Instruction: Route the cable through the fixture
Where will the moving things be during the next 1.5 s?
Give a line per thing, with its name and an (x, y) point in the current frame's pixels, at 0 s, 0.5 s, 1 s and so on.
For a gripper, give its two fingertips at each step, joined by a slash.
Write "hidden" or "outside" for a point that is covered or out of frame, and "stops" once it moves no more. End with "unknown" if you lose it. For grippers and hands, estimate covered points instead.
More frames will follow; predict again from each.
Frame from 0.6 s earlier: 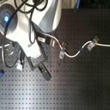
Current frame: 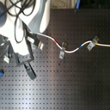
white cable with colored bands: (54, 40) (57, 41) (56, 42) (56, 42)
robot's right gripper: (28, 36)/(27, 34) (30, 41)/(30, 39) (27, 39)/(27, 38) (28, 40)/(28, 39)

